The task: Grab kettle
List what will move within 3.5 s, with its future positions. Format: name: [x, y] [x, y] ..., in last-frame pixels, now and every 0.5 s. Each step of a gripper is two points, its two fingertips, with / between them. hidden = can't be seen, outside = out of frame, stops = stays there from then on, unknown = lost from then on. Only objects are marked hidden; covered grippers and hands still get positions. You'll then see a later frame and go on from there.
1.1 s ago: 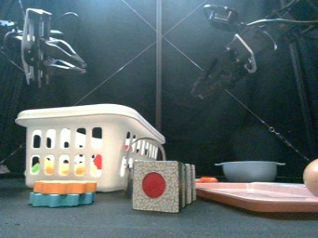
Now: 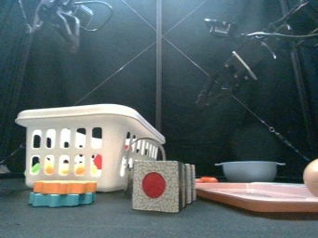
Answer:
right gripper: [197, 103]/[201, 107] [199, 107]/[203, 110] [200, 111]/[204, 114] [202, 115]/[206, 118] [201, 120]/[205, 123] stops

